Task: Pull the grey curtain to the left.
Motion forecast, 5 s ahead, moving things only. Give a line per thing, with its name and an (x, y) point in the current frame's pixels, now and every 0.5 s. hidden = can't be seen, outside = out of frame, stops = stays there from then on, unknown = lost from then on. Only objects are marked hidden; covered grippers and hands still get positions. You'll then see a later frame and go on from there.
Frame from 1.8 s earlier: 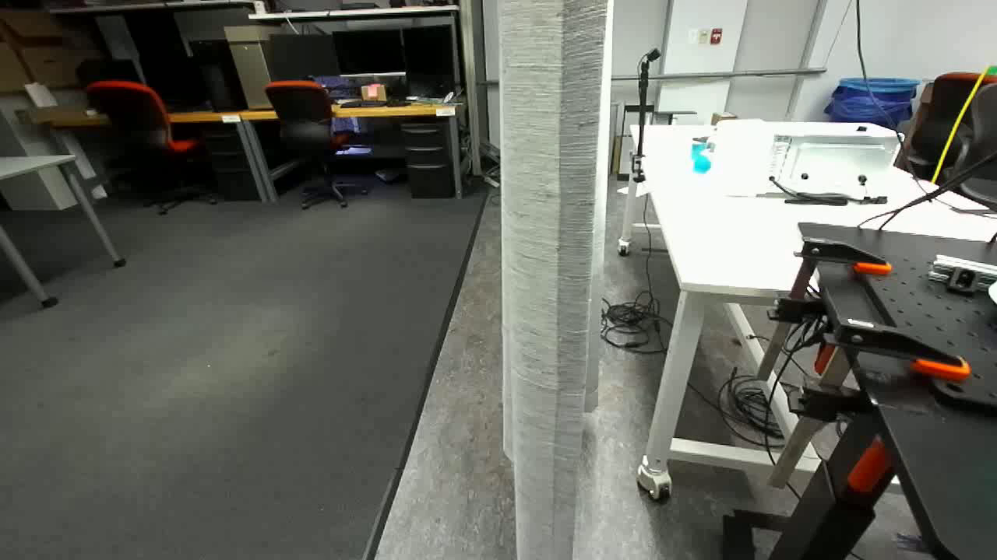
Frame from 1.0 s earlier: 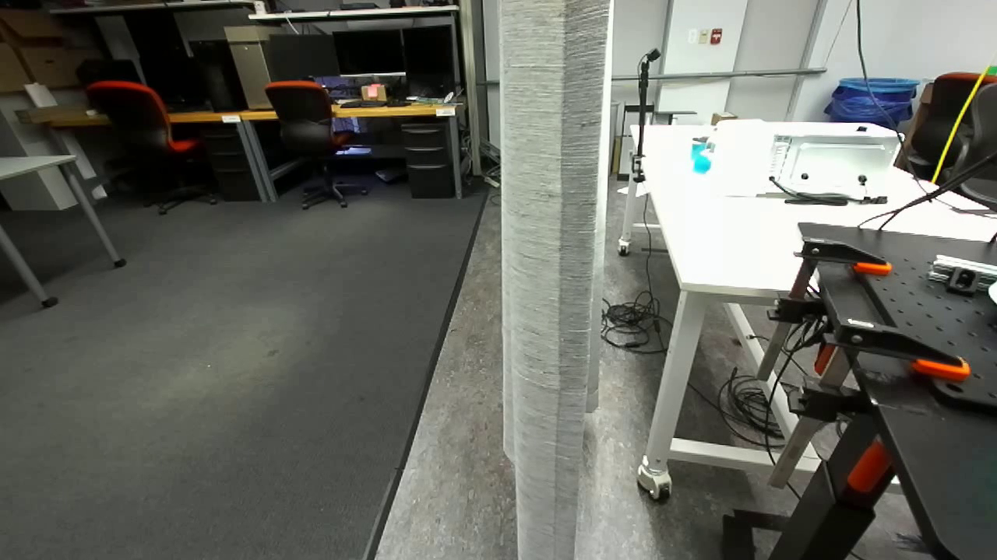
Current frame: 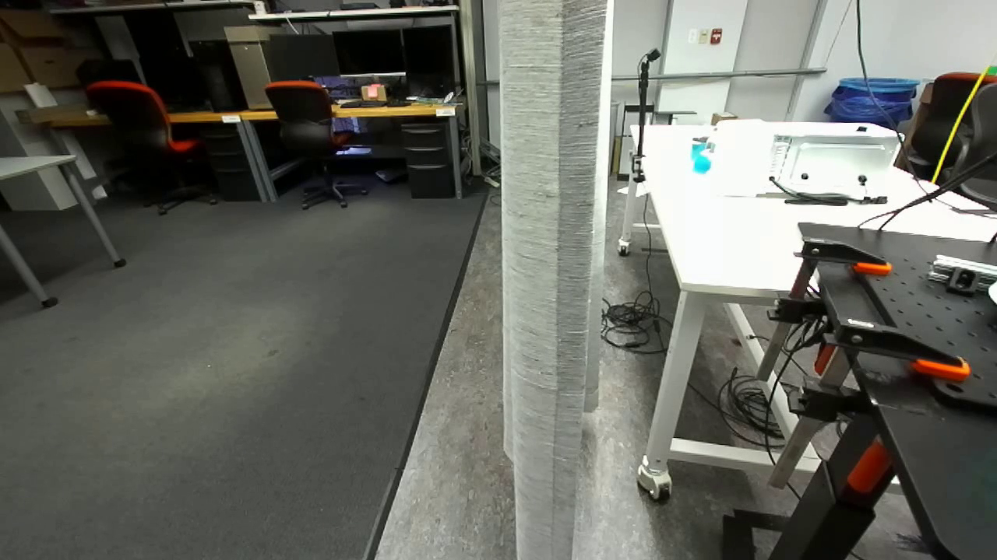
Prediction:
grey curtain: (551, 257) (551, 257) (551, 257) (551, 257) (551, 257) (546, 253) (536, 249) stops

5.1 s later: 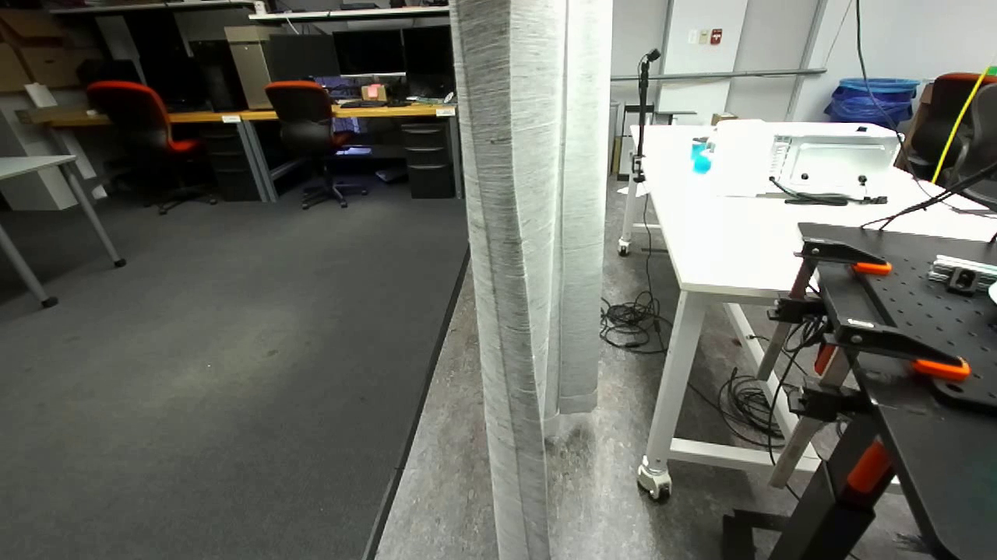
grey curtain: (533, 244) (509, 249) (479, 249) (437, 246) (340, 249) (296, 269) stops

